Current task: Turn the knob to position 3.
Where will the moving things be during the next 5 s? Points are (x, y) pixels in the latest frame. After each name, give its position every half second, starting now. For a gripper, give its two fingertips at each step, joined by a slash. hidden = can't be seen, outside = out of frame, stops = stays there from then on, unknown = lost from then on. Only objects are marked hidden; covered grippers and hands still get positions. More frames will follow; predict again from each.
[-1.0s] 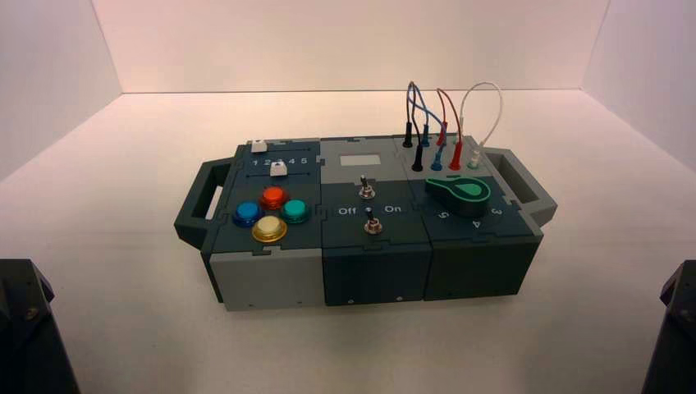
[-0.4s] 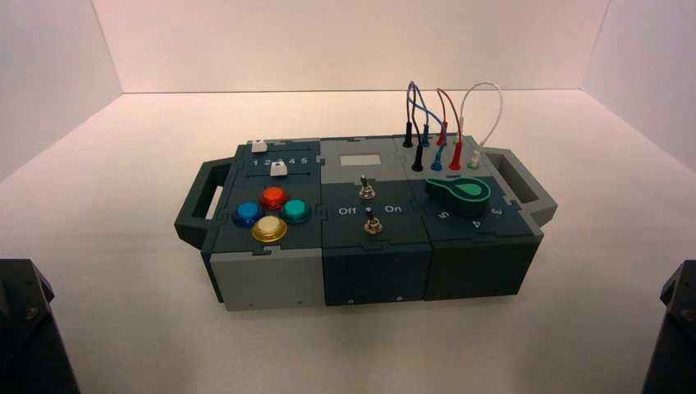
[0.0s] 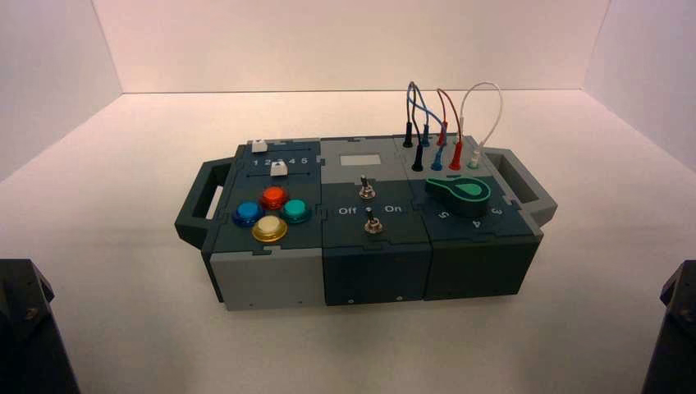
robot's left gripper: outside outside (257, 67)/(257, 67) (267, 79)/(267, 80) (271, 87)/(271, 88) stops
robot's right gripper: outside outside (495, 66)/(496, 66) (449, 137)/(450, 137) (439, 168)/(440, 168) (423, 181)/(423, 181) (424, 178)/(424, 178) (431, 156)/(432, 156) (434, 156)/(434, 156) (430, 143)/(430, 143) (439, 168)/(440, 168)

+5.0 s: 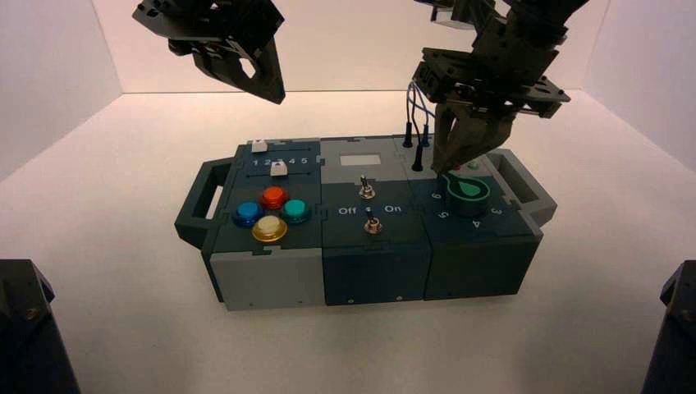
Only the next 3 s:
robot's right gripper: (439, 168)/(440, 168) (443, 178)/(443, 178) (467, 163)/(468, 163) (476, 173)/(476, 173) (486, 177)/(486, 177) (488, 180)/(489, 180) (508, 170)/(509, 170)

